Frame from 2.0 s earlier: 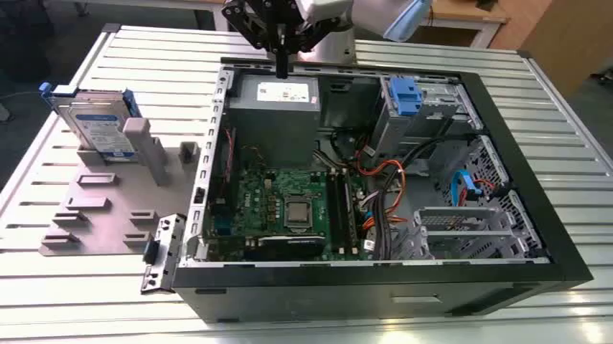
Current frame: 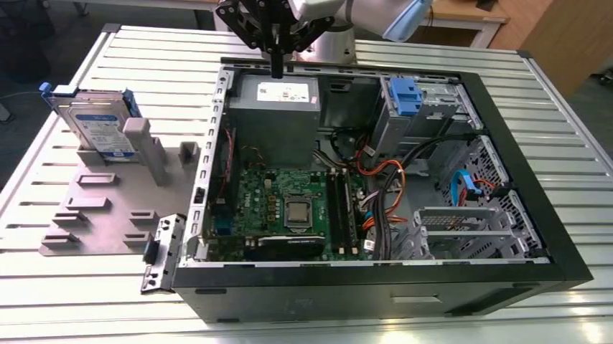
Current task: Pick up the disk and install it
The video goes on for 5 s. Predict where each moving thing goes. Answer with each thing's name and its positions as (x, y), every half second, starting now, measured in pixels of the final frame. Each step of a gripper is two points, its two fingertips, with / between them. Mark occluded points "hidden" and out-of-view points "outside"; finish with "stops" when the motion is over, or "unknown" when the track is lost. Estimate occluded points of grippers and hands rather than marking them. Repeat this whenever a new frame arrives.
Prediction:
gripper: (282, 79)/(281, 79) (281, 79)/(280, 79) (278, 79)/(278, 79) (275, 79)/(275, 79) (273, 79)/(272, 79) (271, 79)/(271, 79) (270, 79)/(270, 79) (269, 79)/(269, 79) (267, 79)/(267, 79) stops

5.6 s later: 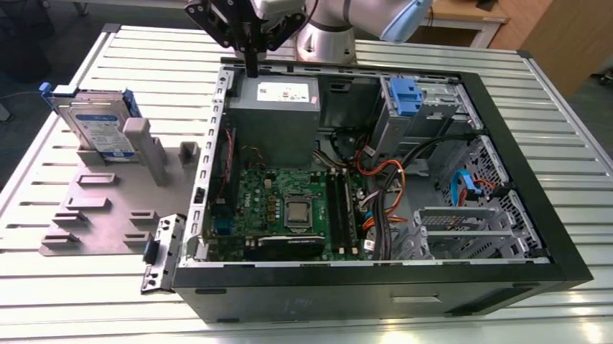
gripper: (258, 79)/(258, 79) (254, 79)/(253, 79) (251, 79)/(250, 79) (249, 79)/(249, 79) (249, 79)/(249, 79) (247, 79)/(247, 79) (242, 79)/(241, 79) (235, 79)/(235, 79) (229, 79)/(228, 79) (222, 80)/(222, 80) (215, 80)/(215, 80)

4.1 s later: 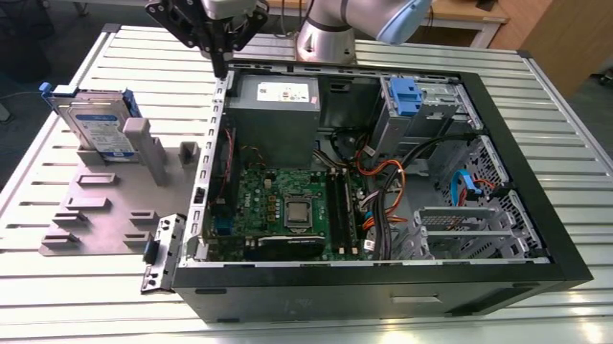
gripper: (228, 79)/(227, 79) (221, 80)/(220, 80) (214, 80)/(214, 80) (207, 80)/(207, 80) (201, 80)/(201, 80) (196, 80)/(196, 80) stops

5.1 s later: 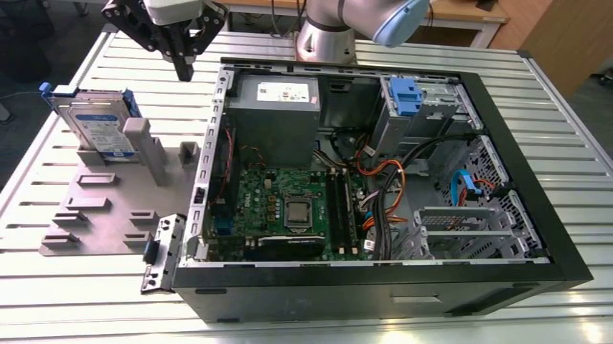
gripper: (193, 83)/(192, 83) (193, 84)/(193, 84) (193, 84)/(193, 84) (193, 85)/(192, 85) (188, 87)/(188, 87) (181, 89)/(181, 89) (173, 89)/(172, 89) (166, 89)/(165, 89) (163, 90)/(162, 90) stops

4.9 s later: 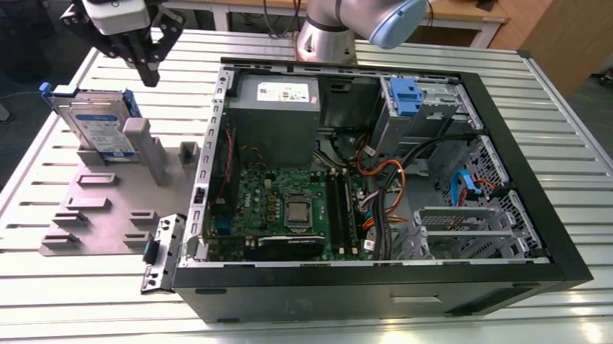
gripper: (160, 90)/(159, 90) (155, 90)/(154, 90) (149, 90)/(148, 90) (140, 90)/(139, 90) (130, 91)/(129, 91) (120, 91)/(120, 91) (112, 90)/(112, 90) (104, 91)/(103, 91) (98, 93)/(97, 93) (93, 95)/(93, 95) (91, 98)/(91, 98)

